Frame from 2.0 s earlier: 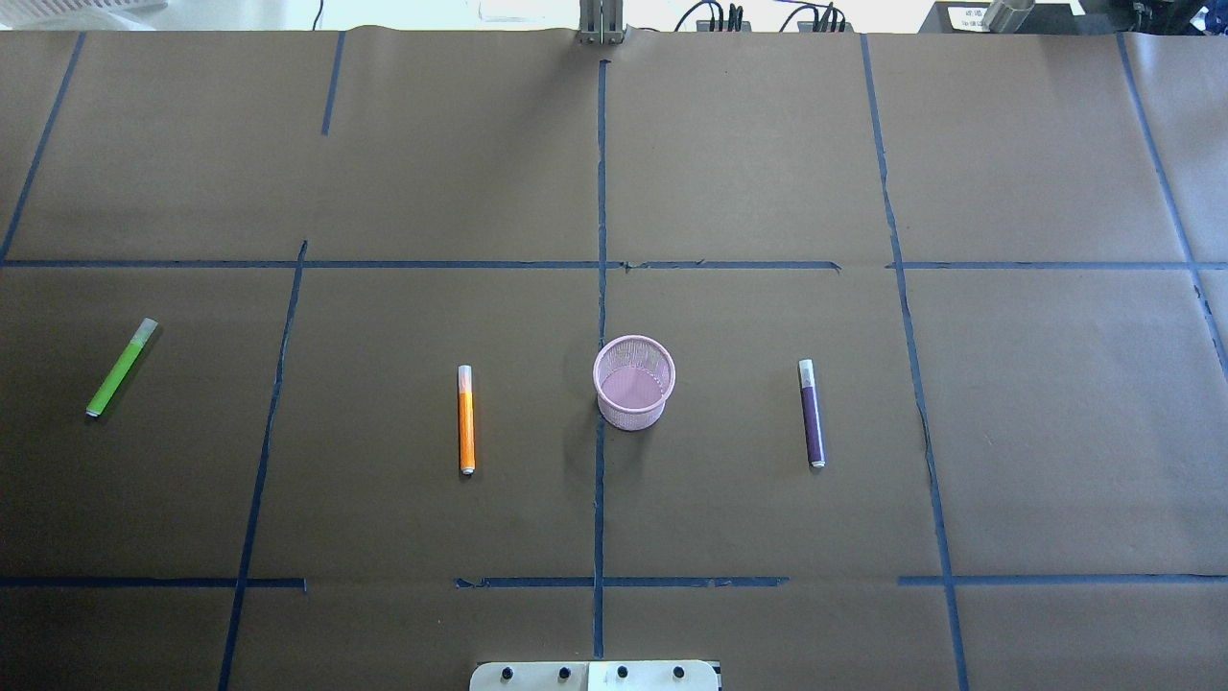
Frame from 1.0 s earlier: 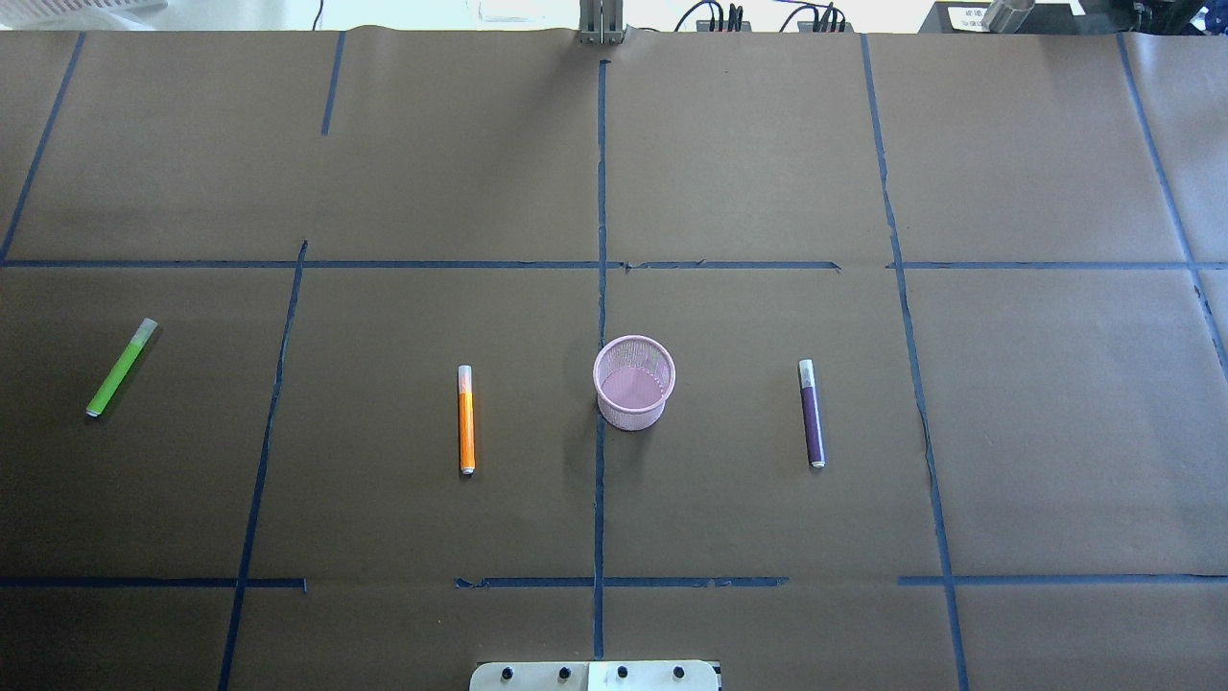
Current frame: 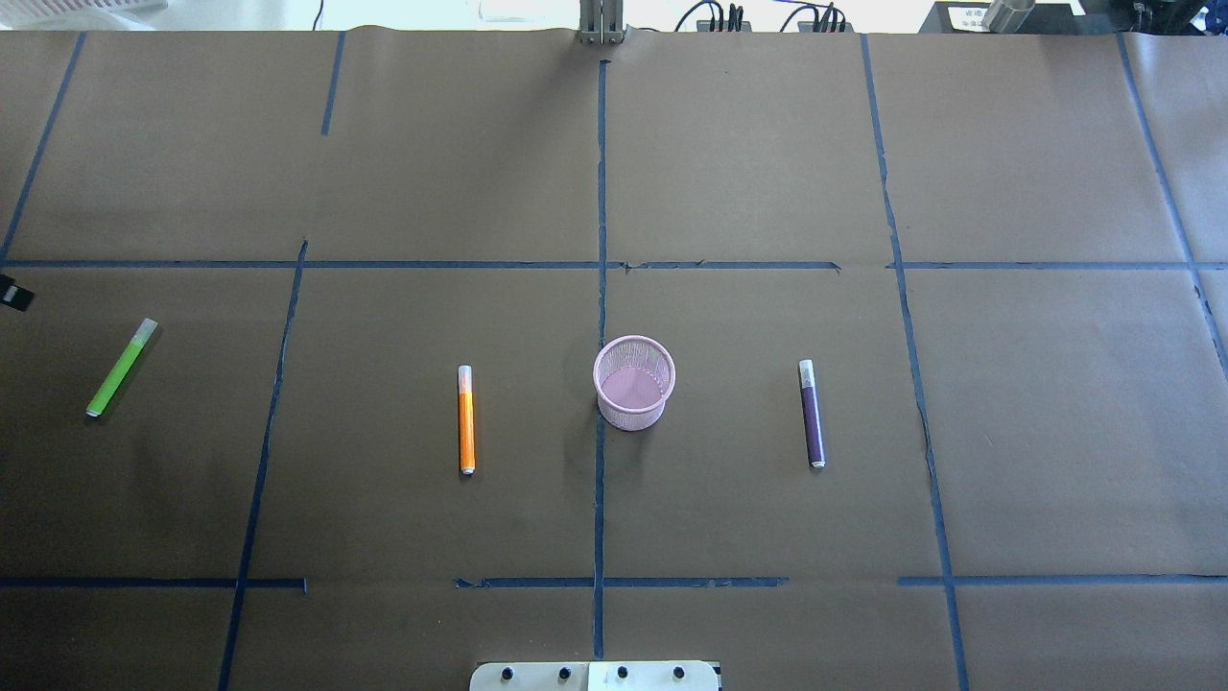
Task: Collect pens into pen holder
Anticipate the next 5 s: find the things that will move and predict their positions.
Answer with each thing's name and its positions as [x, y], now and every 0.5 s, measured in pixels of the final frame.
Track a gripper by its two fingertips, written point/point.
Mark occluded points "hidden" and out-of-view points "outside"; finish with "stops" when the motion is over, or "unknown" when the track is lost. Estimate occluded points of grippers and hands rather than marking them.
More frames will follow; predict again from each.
green pen: [121, 369] [121, 369] [121, 369] [121, 369] [121, 369] [123, 367] [123, 360] [122, 314] [166, 254] [254, 229] [356, 232]
robot's left gripper: outside/[23, 300] [68, 312]/[131, 333] [120, 322]/[178, 340] [120, 330]/[171, 345] [108, 342]/[155, 355] [112, 346]/[150, 356] [127, 347]/[138, 351] [120, 297]/[132, 301] [165, 230]/[177, 235] [253, 209]/[266, 212] [350, 204]/[363, 205]

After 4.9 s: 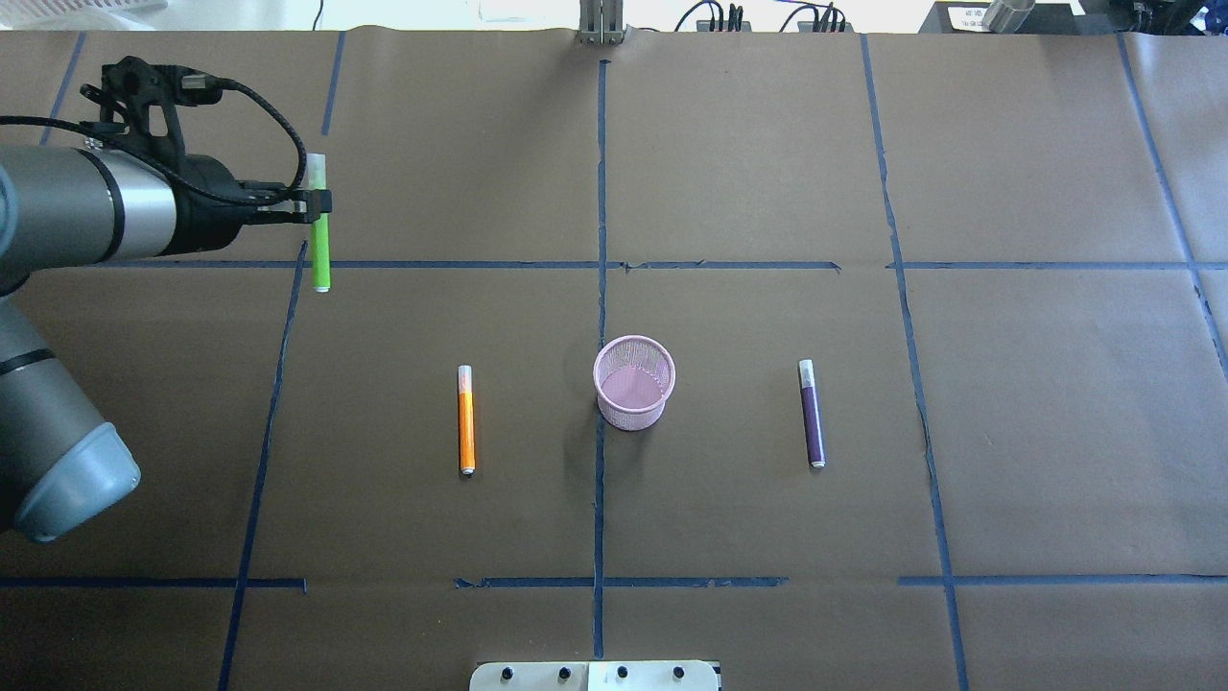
green pen: [319, 223] [445, 255] [569, 322] [596, 337] [622, 352] [631, 362] [630, 370] stops
robot's left gripper: [319, 201]/[332, 202] [439, 235]/[453, 236] [557, 295]/[572, 295] [607, 306]/[622, 305] [614, 317]/[629, 316] [606, 329]/[645, 328] [590, 329]/[668, 330] [534, 324]/[616, 323] [411, 331]/[495, 333] [389, 330]/[473, 333] [389, 330]/[473, 334]

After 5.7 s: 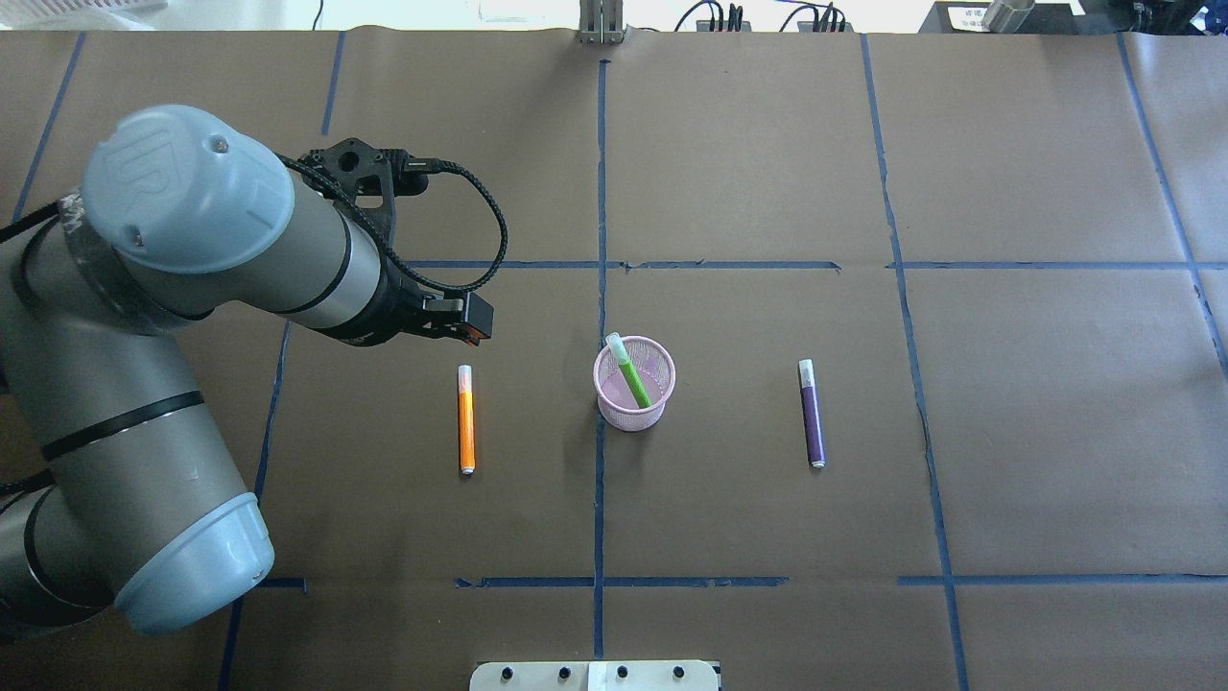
yellow pen: hidden hidden hidden hidden hidden [1170, 239] [1011, 180] [834, 195] [704, 249] [654, 308] [641, 337]
robot's left gripper: [389, 333]/[473, 336] [388, 334]/[473, 337] [387, 335]/[474, 338] [387, 334]/[475, 338] [386, 335]/[474, 338] [385, 335]/[473, 339] [385, 335]/[473, 339] [372, 338]/[459, 341] [353, 345]/[440, 348] stops
robot's right gripper: outside outside outside outside outside [1167, 222]/[1178, 221] [1001, 166]/[1013, 167] [822, 173]/[835, 175] [689, 233]/[703, 234] [646, 305]/[660, 305] [636, 343]/[650, 342]

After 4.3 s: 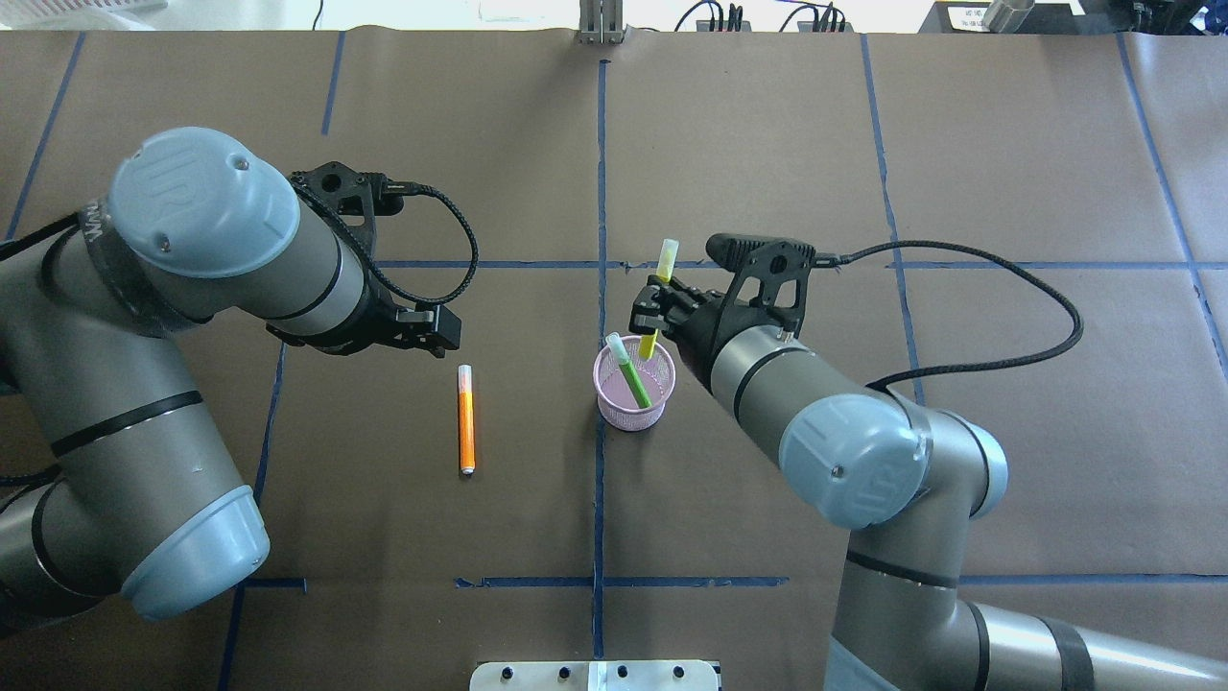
yellow pen: [658, 299] [645, 328] [632, 357] [623, 377] stops
robot's left gripper: [352, 346]/[438, 349] [352, 346]/[439, 348] [354, 346]/[441, 348] [356, 348]/[442, 350] [361, 360]/[445, 357] [387, 370]/[465, 363] [411, 382]/[474, 374] [425, 389]/[476, 383] [431, 395]/[479, 389] [436, 403]/[482, 398] [447, 405]/[488, 401]
robot's right gripper: [653, 285]/[667, 285] [638, 337]/[652, 337] [620, 342]/[658, 342] [610, 329]/[686, 330] [661, 306]/[738, 310] [742, 289]/[820, 291] [819, 276]/[896, 270] [833, 274]/[910, 267] stops

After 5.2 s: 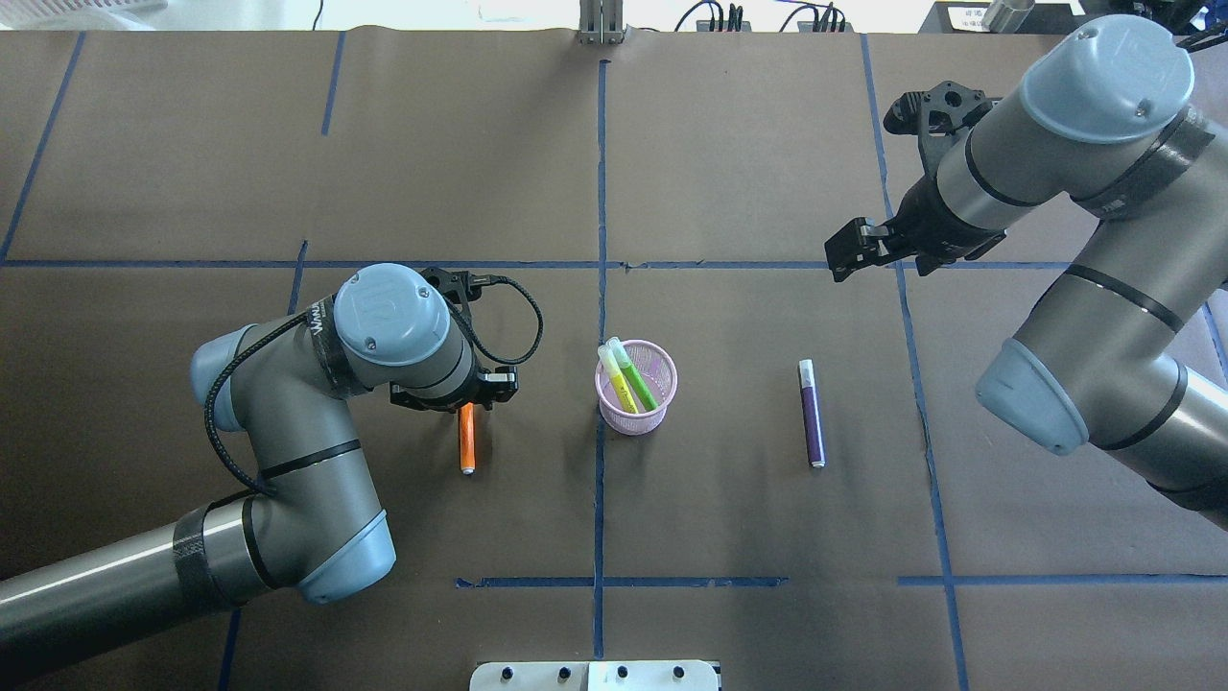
orange pen: [466, 418] [466, 418] [466, 418] [469, 413] [489, 374] [530, 327] [590, 315] [634, 341] [644, 360] [650, 368] [654, 372]
robot's left gripper: [453, 406]/[488, 403] [453, 408]/[485, 405] [452, 409]/[481, 406] [460, 407]/[474, 406] [476, 374]/[490, 374] [525, 310]/[540, 313] [589, 293]/[604, 297] [629, 321]/[643, 325] [641, 334]/[655, 339] [645, 345]/[664, 353] [634, 336]/[698, 361]
robot's right gripper: [838, 275]/[915, 269] [837, 274]/[914, 268] [837, 274]/[914, 268] [839, 273]/[916, 267] [843, 264]/[921, 259] [849, 259]/[926, 254] [854, 251]/[932, 247] [857, 248]/[935, 245] stops

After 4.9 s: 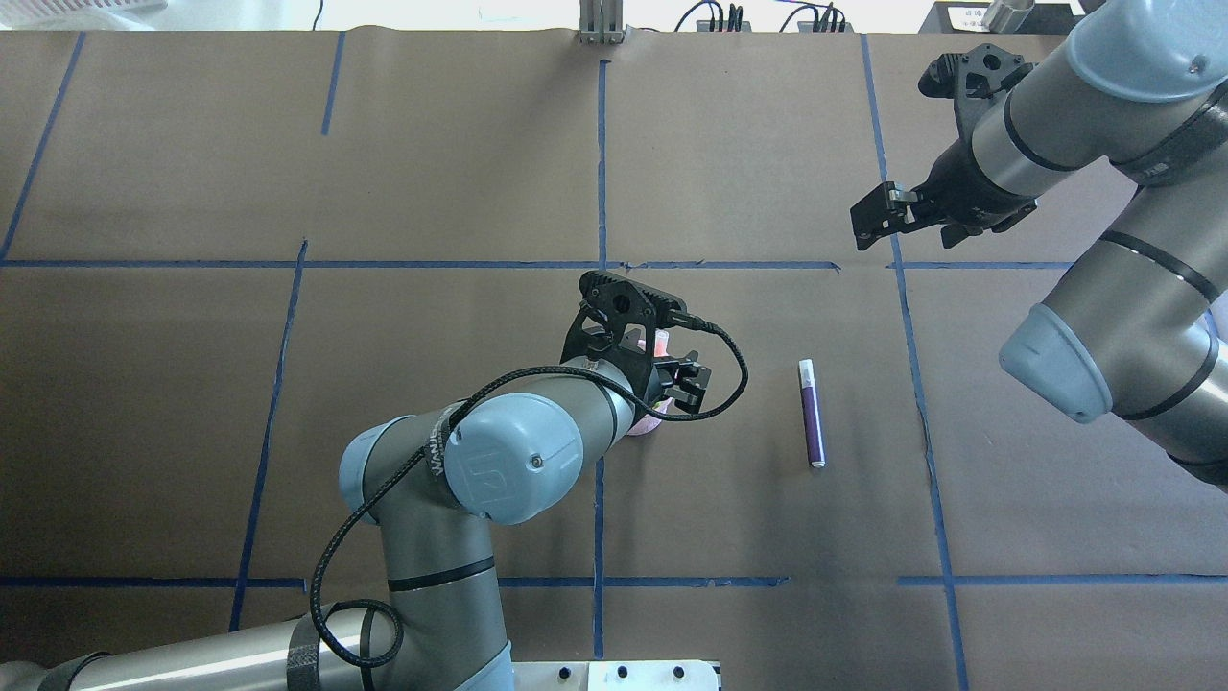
robot's left gripper: [641, 339]/[688, 358] [609, 323]/[684, 352] [521, 313]/[599, 338] [405, 319]/[483, 334] [381, 314]/[461, 326] stops
robot's right gripper: [861, 243]/[939, 240] [861, 244]/[940, 241] [857, 250]/[936, 248] [836, 276]/[913, 276] [817, 324]/[892, 323] [797, 357]/[867, 359] [781, 376]/[846, 378] [784, 388]/[842, 389] [796, 393]/[831, 393] [795, 398]/[827, 398] [798, 401]/[819, 401]

